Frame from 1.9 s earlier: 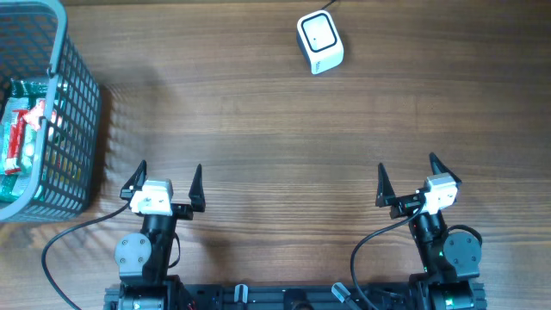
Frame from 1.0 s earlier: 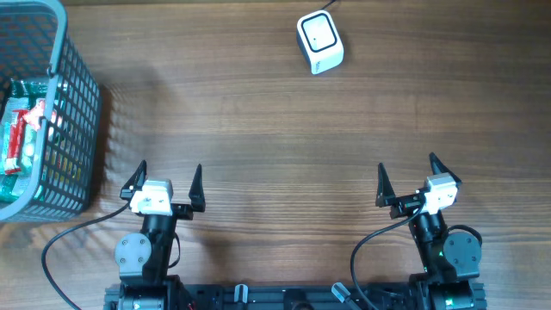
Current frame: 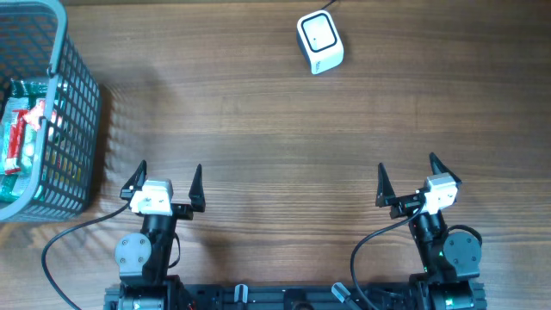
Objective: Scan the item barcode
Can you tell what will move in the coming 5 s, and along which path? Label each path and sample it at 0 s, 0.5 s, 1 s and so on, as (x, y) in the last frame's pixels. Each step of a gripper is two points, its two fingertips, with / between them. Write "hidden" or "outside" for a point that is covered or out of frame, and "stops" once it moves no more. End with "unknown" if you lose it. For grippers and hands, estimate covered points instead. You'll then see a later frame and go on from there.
robot's left gripper: (149, 161)/(196, 166) (149, 161)/(196, 166) (149, 161)/(196, 165) (133, 152)/(186, 158) (87, 65)/(153, 68) outside/(26, 64) outside/(14, 116) outside/(20, 126) (0, 155)/(41, 125) (23, 160)/(61, 140) (37, 155)/(54, 146)

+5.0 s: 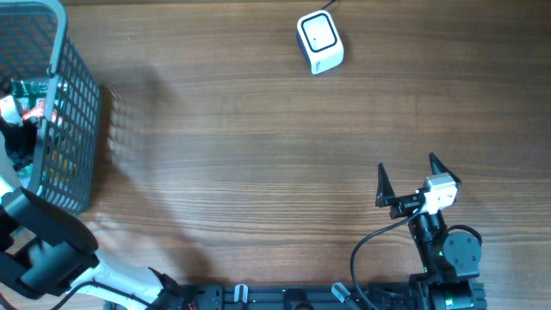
small yellow bottle with silver cap: (62, 155) (59, 153) (59, 114) (60, 74) (117, 76) (213, 105) (308, 135) (349, 149) (354, 152) stops
robot's left gripper: (37, 155)/(54, 146) (42, 156)/(60, 146) (32, 144)/(43, 137) outside (159, 54)/(172, 50) (311, 102)/(323, 102) (340, 129)/(351, 130) (337, 137)/(370, 142) (347, 145)/(357, 147) (338, 137)/(381, 144) (334, 122)/(377, 138)

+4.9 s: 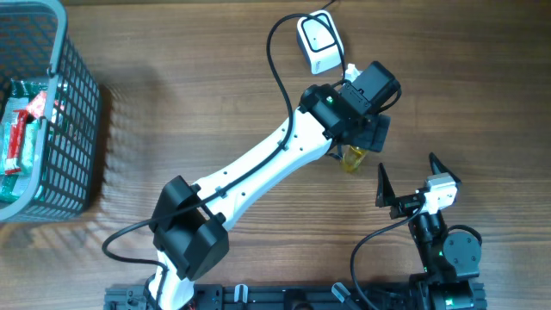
jar with green lid: hidden hidden hidden hidden hidden hidden hidden (31, 71) (139, 92) (273, 140) (310, 155)
pink tissue pack: (41, 106) (41, 106) hidden hidden hidden hidden hidden hidden hidden (284, 150) hidden
robot's left gripper: (333, 120)/(377, 133) (337, 130)/(378, 149) (187, 16)/(244, 10) outside (14, 133)/(45, 97) (33, 135)/(62, 102) (48, 129)/(62, 112) outside (104, 87)/(130, 71) (268, 131)/(292, 130) (305, 148)/(333, 150)

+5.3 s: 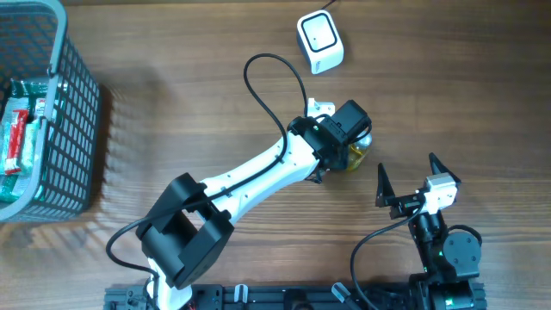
robot's left gripper: (302, 149)/(335, 152) (306, 149)/(336, 151) (306, 155)/(321, 156) (277, 147)/(293, 147) (293, 158)/(310, 160) (286, 161)/(304, 163) (262, 154)/(291, 149) (178, 110)/(211, 93) (31, 91)/(79, 55) (43, 103)/(86, 71) (25, 85)/(64, 52)

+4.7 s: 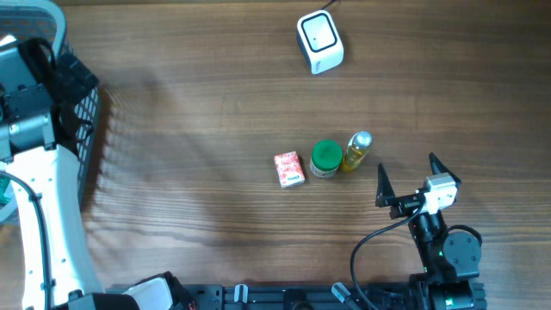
flat green 3M package: (26, 139) (24, 139) (22, 140) (22, 140) (22, 140) (20, 137) hidden (164, 90) (202, 123) (206, 140) (202, 149)
red stick sachet: hidden hidden (10, 143) (10, 143) (10, 143) (11, 142) hidden (152, 108) (195, 139) (225, 164) (243, 181)
pale mint plastic packet: hidden hidden (26, 148) hidden hidden hidden hidden (155, 82) hidden hidden (198, 155)
robot's left gripper: (30, 100)/(72, 68) outside/(30, 26) outside outside/(33, 146) (10, 149)/(53, 153) (29, 149)/(37, 150) outside (89, 60)/(94, 60) (202, 127)/(207, 125) (192, 145)/(225, 138) (135, 109)/(178, 99)

